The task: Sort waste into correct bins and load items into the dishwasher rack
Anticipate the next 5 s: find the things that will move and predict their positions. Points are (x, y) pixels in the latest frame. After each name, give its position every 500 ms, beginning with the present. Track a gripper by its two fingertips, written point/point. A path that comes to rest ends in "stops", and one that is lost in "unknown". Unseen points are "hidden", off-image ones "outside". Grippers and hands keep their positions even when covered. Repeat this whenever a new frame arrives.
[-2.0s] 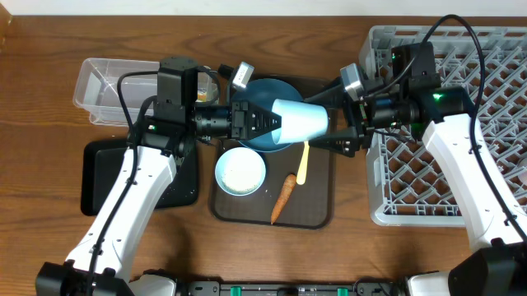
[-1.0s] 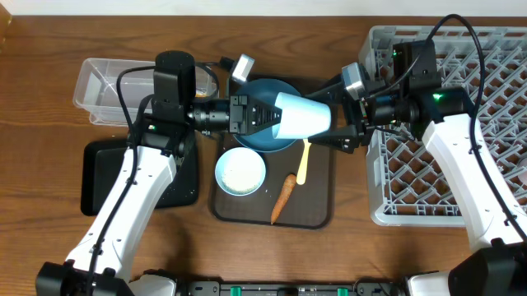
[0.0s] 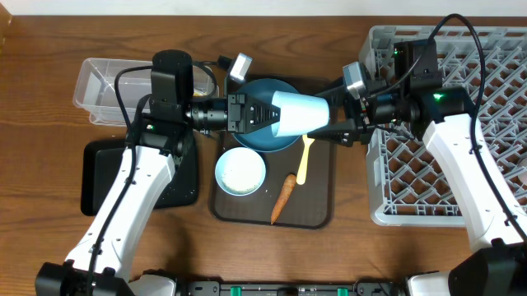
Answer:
light blue cup: (300, 114) (298, 113) (318, 112) (400, 107) (472, 126) (507, 159) (499, 167) stops
robot's left gripper: (285, 114)/(285, 114) (283, 116)/(287, 116) (249, 141)/(261, 139) (205, 151)/(223, 150) (201, 151)/(221, 150) (201, 151)/(220, 150) (200, 153)/(219, 152) stops
robot's right gripper: (308, 132)/(303, 105) (305, 129)/(303, 105) (313, 124)/(325, 111) (404, 105)/(429, 103) (490, 127)/(519, 138) (503, 151)/outside (489, 163)/(512, 179) (475, 147)/(514, 175) (429, 119)/(464, 134) (324, 104)/(359, 90) (296, 105)/(323, 99)

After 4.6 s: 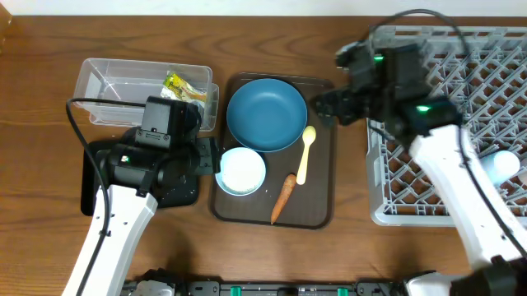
dark blue plate: (267, 115) (269, 116) (271, 117) (306, 75) (464, 30) (519, 49) (525, 70) hidden hidden hidden hidden
robot's right gripper: (308, 102)/(342, 88) (297, 108)/(322, 105) (307, 112)/(307, 112) (348, 67)/(348, 67) outside outside outside outside outside outside (518, 85)/outside

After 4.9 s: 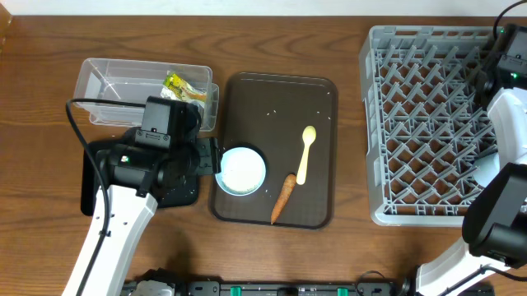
robot's right gripper: (519, 87)/outside (505, 76)/outside (357, 102)/(393, 92) (295, 131)/(330, 125) (291, 134)/(324, 134) (293, 138)/(319, 138) (297, 138)/(315, 139) stops

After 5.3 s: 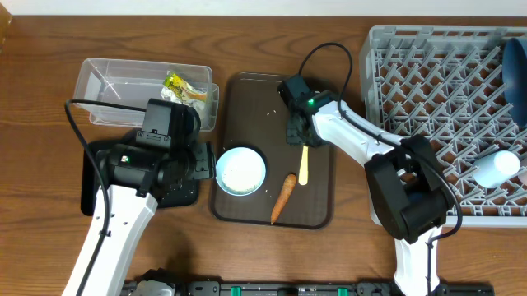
yellow spoon: (305, 155) (305, 155) (312, 147) (342, 133) (386, 138) (396, 142) (389, 140) (383, 138) stops
robot's left gripper: (188, 161)/(214, 159) (188, 161)/(214, 160) (188, 161)/(214, 160) (188, 161)/(214, 160) (188, 161)/(214, 160) (188, 161)/(214, 160) (188, 161)/(214, 160) (197, 159)/(223, 159) (243, 167)/(266, 172) (257, 177)/(276, 183) (262, 178)/(266, 179)
robot's right gripper: (299, 137)/(313, 137) (300, 137)/(311, 138) (303, 133)/(314, 133) (332, 108)/(344, 107) (395, 117)/(407, 116) (382, 129)/(398, 128) (378, 125)/(403, 123) (351, 129)/(377, 124) (354, 137)/(383, 131) stops

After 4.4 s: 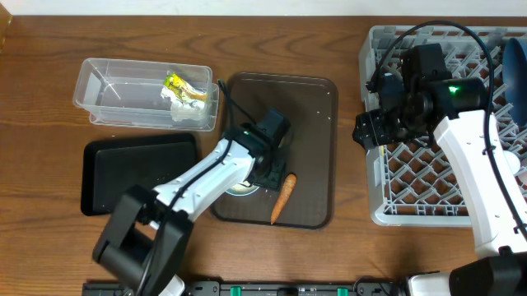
light blue bowl: (240, 171) (240, 171) (240, 171) (236, 171) (207, 162) (171, 160) (157, 157) (163, 152) (164, 152) (161, 155) (174, 154)
white rice: (241, 173) (241, 173) (241, 173) (236, 173) (208, 164) (168, 167) (152, 173) (156, 178) (159, 179) stops
robot's left gripper: (256, 175)/(278, 182) (262, 179)/(268, 180) (260, 177)/(266, 178) (257, 180)/(258, 180) (230, 161)/(231, 161) (182, 149)/(183, 149) (162, 146)/(162, 145) (166, 143)/(166, 143) (165, 142)/(165, 142) (159, 143)/(158, 143) (157, 143)/(157, 142)

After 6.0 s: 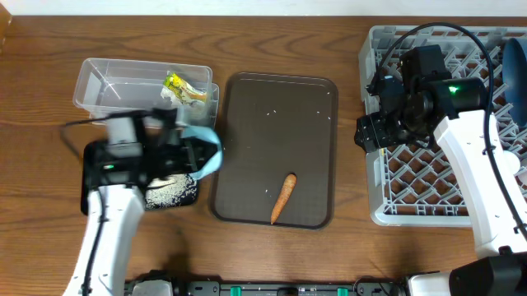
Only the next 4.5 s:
light blue bowl: (200, 152) (263, 141) (301, 154) (308, 146) (308, 146) (308, 146) (341, 97) (391, 76) (454, 74) (491, 72)
robot's left gripper: (219, 147)/(220, 147) (287, 146)/(287, 146) (297, 150)/(307, 155) (232, 182)/(246, 183) (203, 187)/(220, 185) stops
robot's right gripper: (356, 141)/(387, 134) (356, 141)/(387, 134) (356, 139)/(387, 132) (338, 125)/(369, 117) (318, 132)/(343, 128) (325, 143)/(329, 143) (345, 120)/(345, 120) (475, 49)/(475, 49) (513, 70)/(513, 70) (493, 83)/(493, 83)

